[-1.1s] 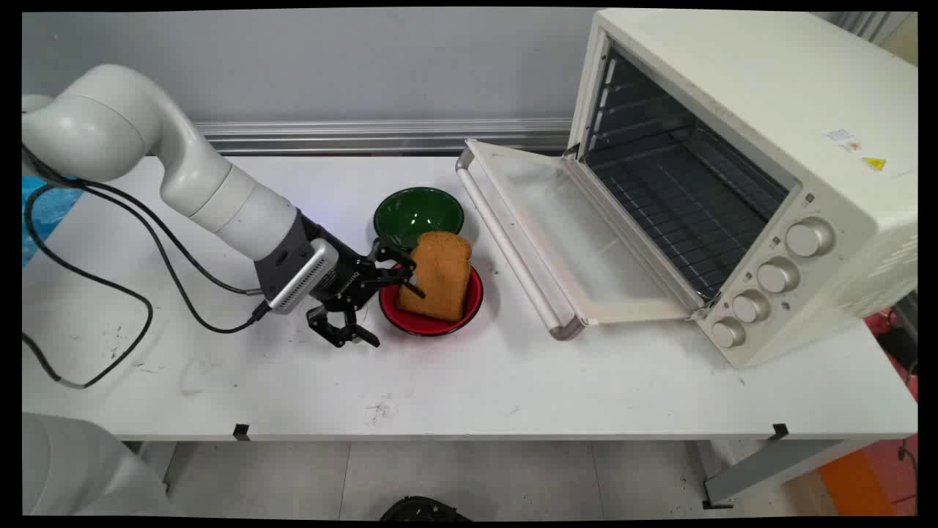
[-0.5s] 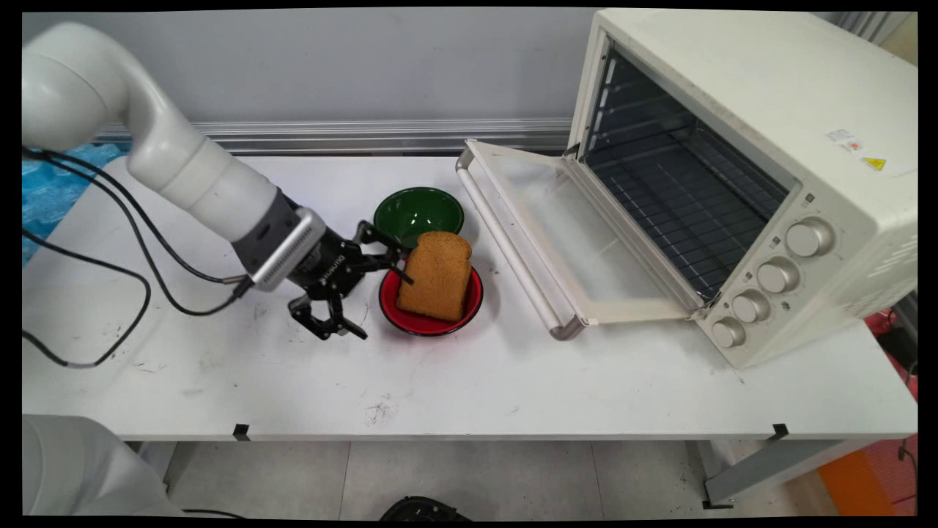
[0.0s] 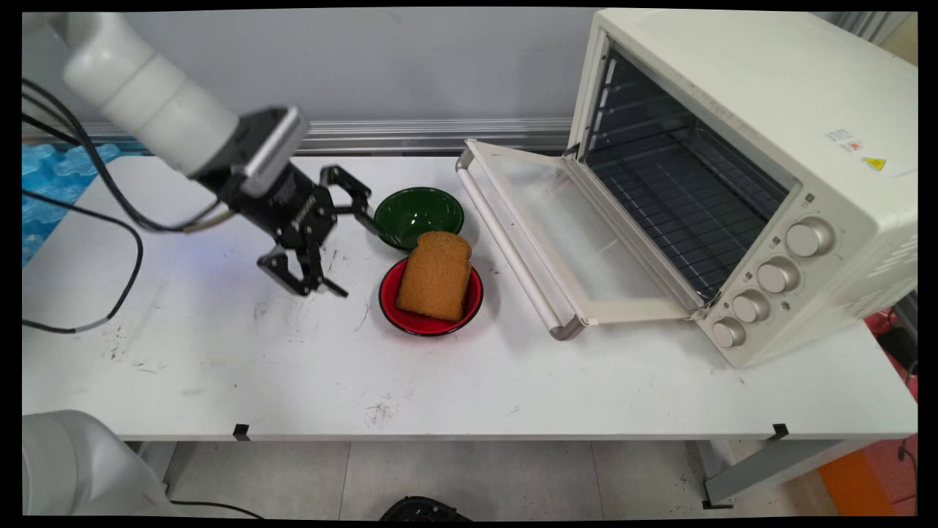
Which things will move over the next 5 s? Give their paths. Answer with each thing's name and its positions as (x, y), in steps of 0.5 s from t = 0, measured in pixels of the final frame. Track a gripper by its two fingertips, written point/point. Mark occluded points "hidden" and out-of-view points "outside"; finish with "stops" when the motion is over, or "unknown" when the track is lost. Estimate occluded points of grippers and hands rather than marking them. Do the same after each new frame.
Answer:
black two-finger gripper: (399, 243)/(346, 295) (371, 197)/(340, 249) (343, 150)/(334, 202) (347, 145)/(347, 192) (365, 157)/(370, 195) (396, 187)/(397, 204) (419, 207)/(418, 220) (442, 227)/(439, 236) (461, 242)/(457, 248) (476, 249)/(471, 255) (490, 257)/(485, 263)

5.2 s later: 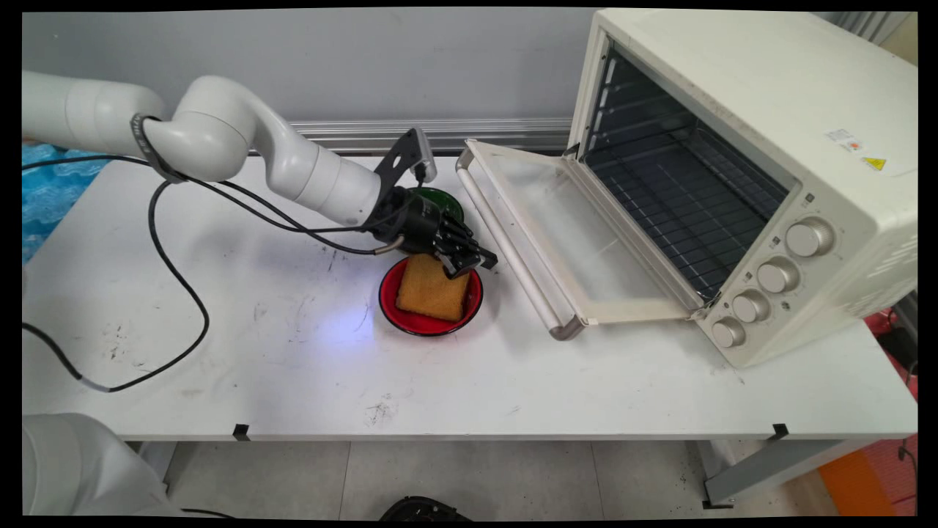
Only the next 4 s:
glass oven door with handle: (570, 238) (570, 238) (570, 238) (573, 232) (577, 223) (582, 214) (591, 203) (604, 192) (627, 180)
black two-finger gripper: (495, 260)/(491, 265) (500, 260)/(496, 265) (505, 260)/(502, 264) (512, 251)/(510, 255) (521, 236)/(519, 240) (530, 221)/(528, 225) (544, 205)/(541, 209) (557, 189)/(554, 193) (568, 169)/(564, 174)

